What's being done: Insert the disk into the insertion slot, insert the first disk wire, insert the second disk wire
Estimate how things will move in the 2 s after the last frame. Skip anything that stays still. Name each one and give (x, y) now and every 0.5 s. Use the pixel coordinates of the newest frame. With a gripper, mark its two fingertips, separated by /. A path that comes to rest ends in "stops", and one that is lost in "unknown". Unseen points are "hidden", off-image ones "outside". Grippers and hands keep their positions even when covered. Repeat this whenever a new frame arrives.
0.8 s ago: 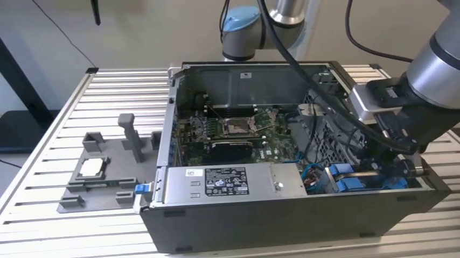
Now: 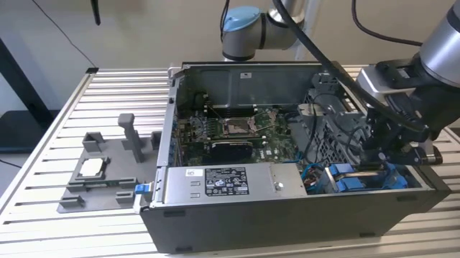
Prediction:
gripper: (369, 145)/(374, 156) (372, 144)/(377, 154) (375, 148)/(380, 158) (379, 150)/(385, 160) (384, 143)/(390, 153)

